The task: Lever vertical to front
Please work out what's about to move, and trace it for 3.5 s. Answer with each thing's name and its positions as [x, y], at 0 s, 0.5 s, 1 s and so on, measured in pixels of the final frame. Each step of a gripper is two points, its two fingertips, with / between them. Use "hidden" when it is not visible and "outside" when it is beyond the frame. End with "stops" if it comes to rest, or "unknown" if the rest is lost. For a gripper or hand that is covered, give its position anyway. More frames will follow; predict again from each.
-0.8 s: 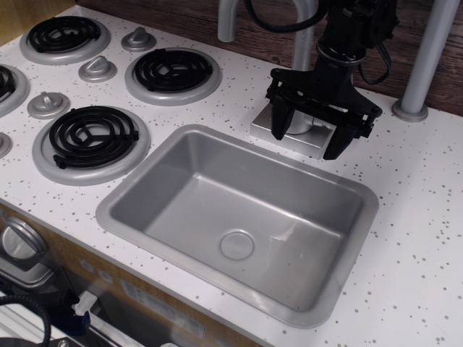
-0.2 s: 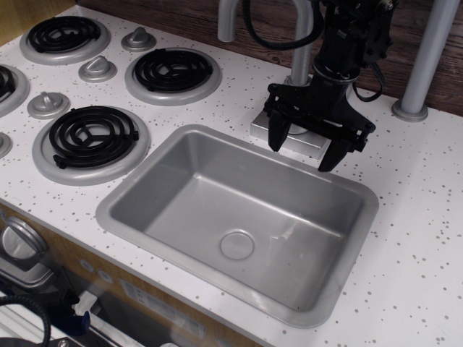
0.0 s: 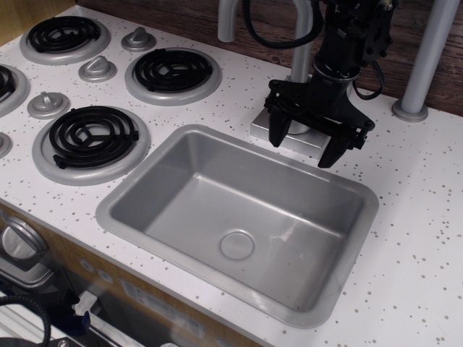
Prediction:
silver faucet lever: [340, 94] hidden hidden [340, 94] [340, 94] [340, 94] [336, 99] [325, 122]
black robot gripper: [275, 145]/[323, 167] [282, 131]/[330, 153] [292, 117]/[339, 139] [308, 101]/[354, 123] [320, 87]/[364, 111] [327, 83]/[355, 99] [322, 92]/[346, 105] [309, 123]/[334, 135]

